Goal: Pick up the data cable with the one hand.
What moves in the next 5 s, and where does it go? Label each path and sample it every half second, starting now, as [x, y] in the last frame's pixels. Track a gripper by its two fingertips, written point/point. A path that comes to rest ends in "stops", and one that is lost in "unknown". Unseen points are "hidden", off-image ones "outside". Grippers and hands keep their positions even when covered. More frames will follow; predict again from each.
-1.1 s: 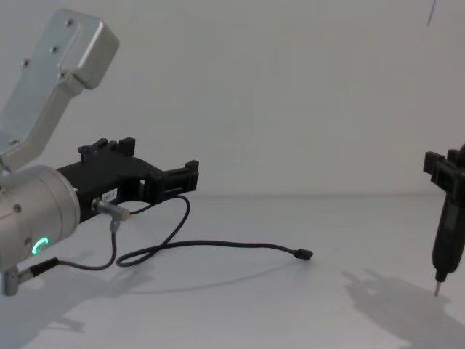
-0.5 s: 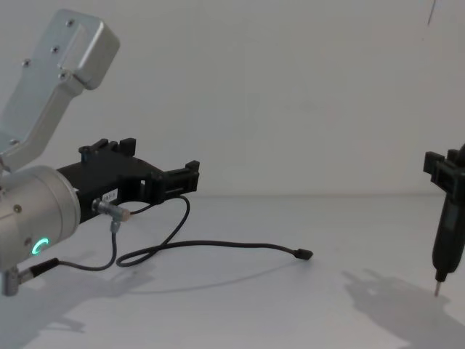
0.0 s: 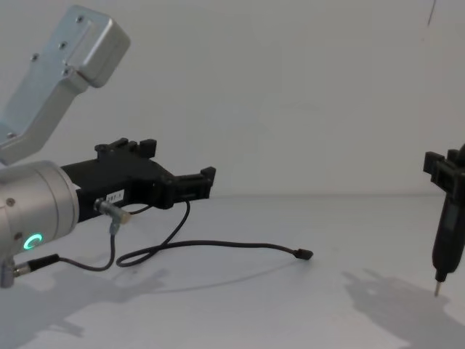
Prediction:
black data cable: [187, 239] [187, 239] [187, 239] [187, 244] [187, 242] [187, 242] [191, 248] [200, 254] [209, 255] [216, 251] [205, 249]
black voltage tester pen: [452, 222] [452, 222] [452, 222] [452, 222] [452, 222] [452, 222] [452, 222] [452, 222] [452, 222] [449, 216] [435, 189]
left gripper: [150, 146]/[210, 174] [178, 164]/[229, 201] [204, 198]/[241, 247] [224, 242]/[244, 300] [220, 232]/[242, 285] [224, 233]/[247, 283] [239, 257]/[254, 294] [248, 277]/[253, 295] [248, 275]/[247, 285] [238, 253]/[235, 263] [219, 250]/[217, 261]
right gripper: [429, 162]/[452, 159] [429, 162]/[452, 159] [429, 162]/[452, 159] [429, 162]/[452, 159] [429, 162]/[452, 159] [429, 162]/[452, 159] [429, 162]/[452, 159] [429, 162]/[452, 159] [429, 162]/[452, 159] [427, 157]/[449, 153] [415, 130]/[434, 128]

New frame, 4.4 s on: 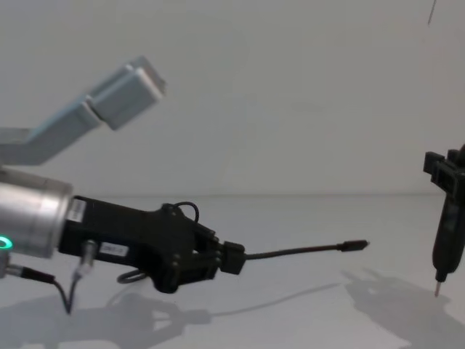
black data cable: [218, 251] [207, 250] [196, 248] [185, 247] stops
black voltage tester pen: [452, 222] [438, 195] [423, 167] [409, 140] [376, 128] [372, 135] [375, 146] [379, 157] [383, 162] [389, 154] [390, 147]
left gripper: [241, 253]/[239, 263] [223, 251]/[221, 262] [205, 248]/[203, 260] [187, 246]/[185, 258] stops
right gripper: [429, 162]/[452, 159] [418, 135]/[437, 133] [406, 108]/[423, 107] [395, 81]/[408, 81] [365, 68]/[380, 65] [358, 75]/[373, 74] [358, 88]/[371, 88] [358, 99]/[370, 102] [361, 105]/[372, 108] [369, 96]/[381, 97] [373, 88]/[386, 88]

